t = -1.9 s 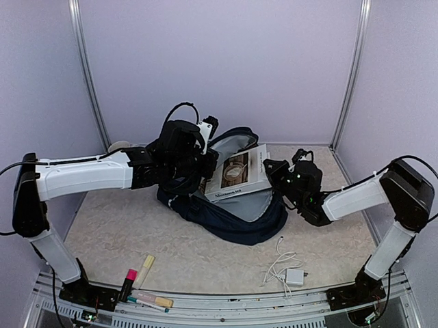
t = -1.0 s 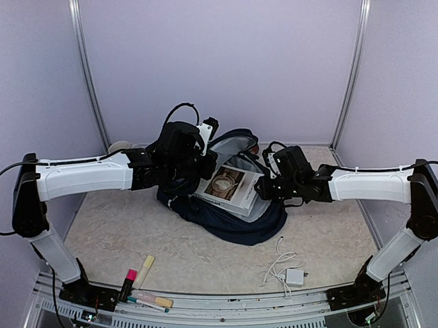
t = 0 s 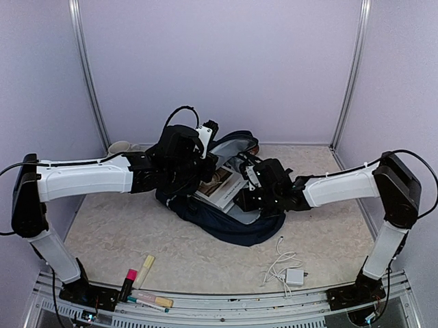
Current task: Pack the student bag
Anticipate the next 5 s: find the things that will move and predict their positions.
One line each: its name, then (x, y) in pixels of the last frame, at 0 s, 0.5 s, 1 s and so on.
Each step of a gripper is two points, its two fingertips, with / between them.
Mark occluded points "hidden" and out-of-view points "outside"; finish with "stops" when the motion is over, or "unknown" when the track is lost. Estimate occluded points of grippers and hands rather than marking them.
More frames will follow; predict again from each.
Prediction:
robot's left gripper: (215, 159)/(217, 159) (215, 160)/(218, 161) (226, 172)/(228, 173) (254, 177)/(272, 190) (191, 169)/(207, 177) (154, 193)/(177, 191) (168, 206)/(182, 204) (178, 204)/(179, 204) (181, 205)/(182, 205) (175, 200)/(176, 200) (166, 197)/(167, 197)
robot's right gripper: (234, 200)/(239, 199) (266, 201)/(290, 200) (274, 206)/(274, 206) (275, 173)/(278, 174) (300, 150)/(310, 152) (228, 217)/(239, 214) (216, 225)/(226, 223) (226, 225)/(234, 224) (230, 223)/(237, 222) (243, 220)/(243, 220) (274, 215)/(274, 215)

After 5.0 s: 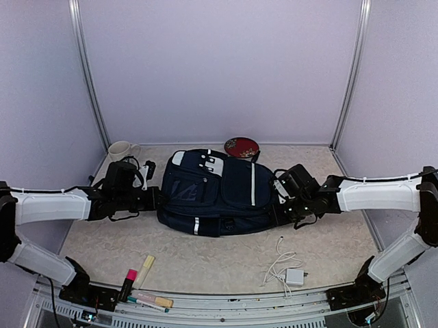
navy blue backpack: (218, 194) (216, 196) (214, 197) (213, 195) (213, 195) (210, 193) (205, 192) (203, 193) (201, 199) stops
robot's left gripper: (166, 198)/(167, 197) (146, 188)/(166, 185) (201, 201)/(217, 216) (209, 232)/(218, 249) (207, 230)/(207, 231) (196, 219)/(197, 220) (188, 218)/(188, 219) (165, 203)/(177, 213) (203, 210)/(213, 225) (220, 225)/(224, 235) (226, 222)/(229, 231)
robot's right gripper: (272, 217)/(272, 217) (268, 219)/(268, 218) (259, 219)/(259, 219) (258, 219)/(259, 219) (257, 218)/(258, 218) (275, 198)/(275, 198) (272, 189)/(272, 189) (263, 204)/(263, 204) (240, 223)/(240, 223) stops

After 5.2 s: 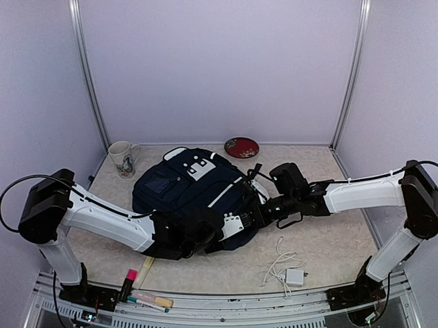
navy blue backpack: (198, 199) (196, 201) (198, 203) (199, 204) (197, 206) (192, 210) (196, 214) (201, 216) stops
robot's left gripper: (224, 220)/(227, 228) (213, 222)/(214, 223) (209, 221)/(209, 222) (199, 213)/(208, 232) (133, 199)/(147, 199) (132, 213)/(142, 210) (160, 180)/(175, 180) (170, 171)/(191, 184) (192, 231)/(204, 249) (196, 241)/(201, 249) (196, 239)/(197, 240)
robot's right gripper: (238, 221)/(238, 221) (250, 208)/(250, 207) (260, 191)/(260, 191) (255, 189)/(255, 189) (253, 197)/(253, 197) (239, 218)/(239, 218) (219, 257)/(219, 257) (220, 250)/(220, 249) (220, 242)/(220, 242) (221, 240)/(221, 240) (246, 212)/(246, 212)

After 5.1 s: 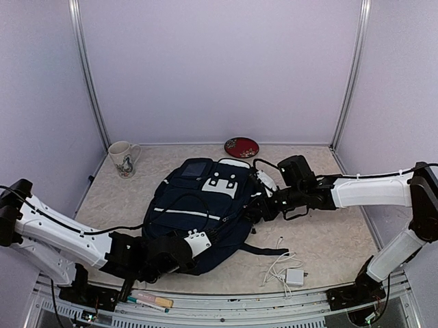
navy blue backpack: (200, 215) (200, 215) (201, 215) (205, 216) (209, 217) (213, 214) (218, 213) (224, 211) (229, 210) (228, 210) (225, 209)
robot's left gripper: (197, 239)/(197, 240) (194, 237)/(194, 239) (198, 241)/(199, 242) (202, 242)/(203, 243) (220, 245)/(220, 246) (214, 192)/(235, 216) (154, 211)/(162, 212) (185, 235)/(194, 241) (187, 188)/(208, 199) (178, 183)/(201, 191) (158, 183)/(179, 185)
robot's right gripper: (248, 208)/(249, 208) (248, 201)/(248, 201) (250, 201)/(250, 201) (252, 203)/(253, 203) (265, 181)/(273, 174) (267, 193)/(275, 190) (262, 214)/(273, 213) (255, 192)/(267, 190) (275, 189)/(285, 184) (281, 199)/(291, 193) (272, 210)/(282, 199)

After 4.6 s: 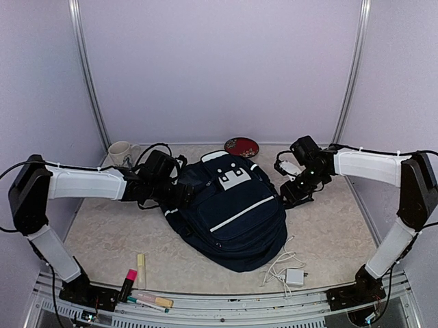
navy blue backpack: (228, 210) (225, 209) (222, 209) (219, 208) (219, 208) (212, 214) (209, 213) (203, 214) (198, 215) (195, 215) (205, 217)
robot's left gripper: (172, 189)/(195, 196) (153, 180)/(175, 182) (178, 172)/(200, 181) (181, 179)/(204, 191) (190, 177)/(212, 191) (226, 174)/(246, 188) (237, 182)/(239, 184) (231, 179)/(233, 180) (226, 179)/(227, 179) (225, 178)/(226, 179) (217, 166)/(223, 168)
robot's right gripper: (281, 201)/(292, 195) (271, 210)/(280, 199) (269, 210)/(271, 196) (267, 208)/(265, 198) (265, 203)/(265, 203) (257, 215)/(257, 214) (254, 219)/(254, 218) (243, 227)/(243, 226) (239, 232)/(239, 232) (233, 233)/(234, 233) (260, 209)/(260, 209)

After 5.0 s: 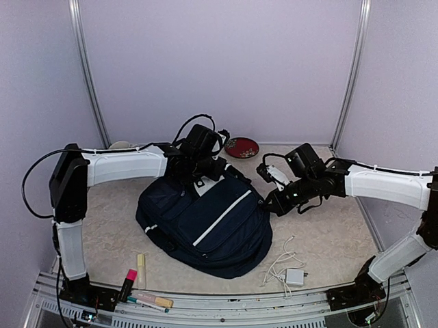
navy blue backpack: (206, 217) (209, 215) (210, 215) (213, 214) (217, 214) (216, 214) (211, 212) (205, 210) stops
robot's left gripper: (214, 163)/(224, 168) (195, 171)/(213, 193) (179, 213)/(194, 241) (195, 214)/(207, 240) (196, 206)/(211, 232) (193, 204)/(209, 230) (179, 208)/(199, 233) (174, 226)/(189, 243) (176, 231)/(193, 251) (180, 226)/(193, 241) (180, 227)/(190, 237)
robot's right gripper: (262, 207)/(263, 207) (267, 209)/(267, 209) (265, 205)/(265, 205) (259, 220)/(259, 220) (238, 240)/(238, 240) (217, 239)/(217, 239) (203, 237)/(203, 237) (192, 234)/(195, 233) (185, 232)/(193, 230) (188, 229)/(194, 228) (194, 221)/(200, 218)

